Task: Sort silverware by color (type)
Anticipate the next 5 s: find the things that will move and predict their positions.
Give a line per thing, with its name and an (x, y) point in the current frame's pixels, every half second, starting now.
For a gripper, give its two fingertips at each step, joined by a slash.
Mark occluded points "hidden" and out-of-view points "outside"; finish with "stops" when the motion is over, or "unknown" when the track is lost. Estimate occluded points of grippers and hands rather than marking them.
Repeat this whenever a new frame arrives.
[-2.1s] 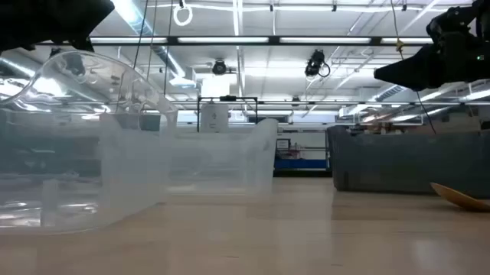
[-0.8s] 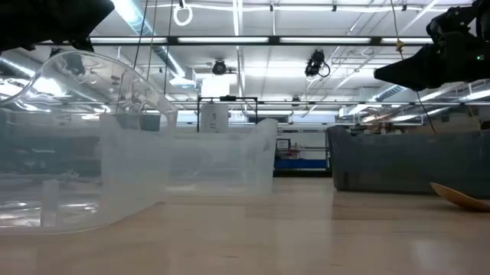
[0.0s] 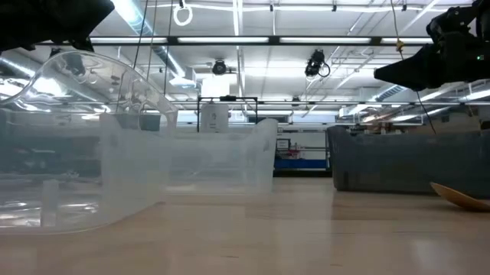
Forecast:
robot's left gripper: (113, 5)/outside (112, 5)/outside outside (117, 8)/(116, 3) (131, 50)/(131, 46) (129, 49)/(130, 46) (128, 59)/(130, 58) (132, 64)/(134, 62) (138, 69)/(140, 68) stops
robot's right gripper: (375, 74)/(374, 77) (375, 74)/(374, 77) (380, 31)/(380, 38) (380, 29)/(378, 40) (365, 56)/(365, 63) (342, 68)/(344, 73) (327, 99)/(330, 101) (356, 135)/(358, 133) (366, 163)/(376, 161) (361, 178)/(372, 177) (364, 181)/(372, 180)

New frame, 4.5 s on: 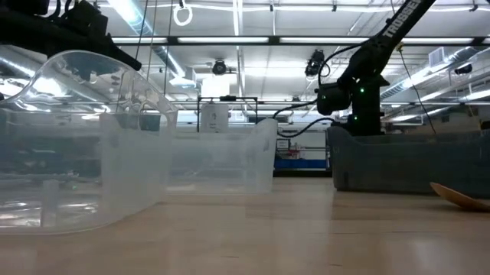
robot's left gripper: (139, 67)/(141, 65) (139, 67)/(140, 65) (139, 67)/(140, 65) (138, 70)/(140, 69) (138, 70)/(140, 69) (138, 70)/(140, 69) (141, 68)/(141, 65) (129, 50)/(127, 44) (130, 61)/(128, 55) stops
robot's right gripper: (361, 178)/(372, 177) (364, 181)/(372, 180) (364, 182)/(365, 182) (359, 168)/(359, 168) (352, 124)/(352, 125) (360, 97)/(360, 97) (388, 128)/(389, 128) (400, 158)/(401, 158) (396, 158)/(401, 158) (401, 151)/(407, 152) (409, 165)/(410, 165)

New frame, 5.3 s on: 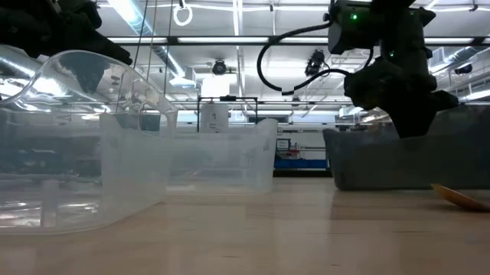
dark gray plastic bin: (413, 154) (398, 156) (391, 160) stops
robot's right gripper: (412, 151)/(414, 151) (404, 153)/(406, 153) (376, 153)/(378, 153) (375, 152)/(377, 152) (378, 151)/(381, 152) (373, 151)/(384, 152) (385, 154)/(394, 155) (366, 145)/(371, 147) (382, 105)/(387, 110) outside outside

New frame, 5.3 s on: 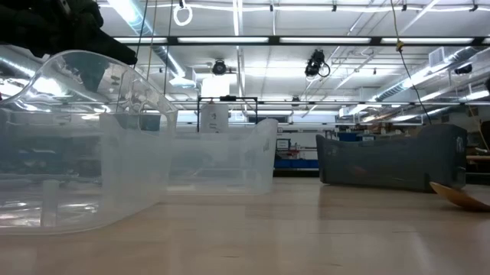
purple spoon with green handle: hidden hidden hidden hidden hidden hidden hidden (402, 67) (384, 90) (371, 112) (372, 132)
robot's right gripper: outside outside outside outside outside outside outside (384, 72)/(384, 73) (335, 106)/(336, 106) (359, 118)/(359, 118) (366, 139)/(366, 139)

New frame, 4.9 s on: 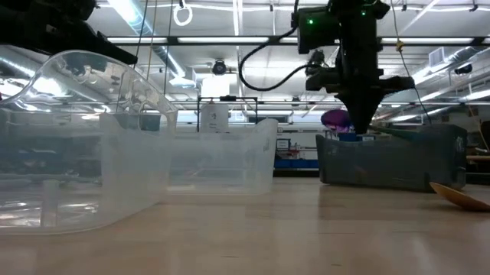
purple spoon with green handle: (371, 128) (375, 148) hidden hidden hidden hidden hidden hidden hidden hidden hidden
robot's left gripper: (136, 60)/(134, 59) (136, 63)/(133, 61) (135, 63)/(133, 62) (134, 67)/(132, 66) (134, 67)/(132, 65) (123, 93)/(122, 90) (108, 116)/(108, 113) (71, 126)/(71, 125) (31, 142)/(31, 142) (19, 159)/(15, 163) (9, 178)/(5, 181)
robot's right gripper: (362, 134)/(363, 134) (375, 158)/(376, 158) (367, 162)/(381, 162) (344, 119)/(358, 121) (296, 88)/(306, 94) (240, 78)/(248, 85) (188, 97)/(199, 103) (185, 71)/(193, 75) (179, 57)/(181, 64) stops

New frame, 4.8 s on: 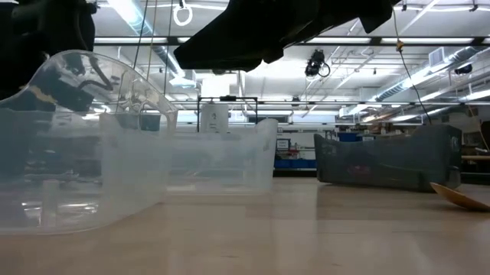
silver utensil: hidden hidden hidden (149, 95) (178, 103) (195, 114) (194, 136) (201, 180) stops
robot's left gripper: (13, 172)/(9, 176) (7, 185)/(5, 188) (10, 161)/(8, 163) (107, 104)/(107, 102) (148, 118)/(146, 119) (162, 122)/(156, 125) (164, 139)/(157, 143) (172, 119)/(159, 127) (134, 76)/(124, 76) (72, 107)/(66, 108) (14, 141)/(11, 147)
robot's right gripper: (178, 55)/(180, 62) (178, 54)/(180, 62) (188, 65)/(189, 73) (214, 79)/(212, 85) (231, 72)/(229, 83) (252, 76)/(253, 85) (260, 67)/(262, 76) (259, 68)/(262, 76) (239, 50)/(240, 56) (209, 56)/(211, 59) (198, 70)/(198, 74)

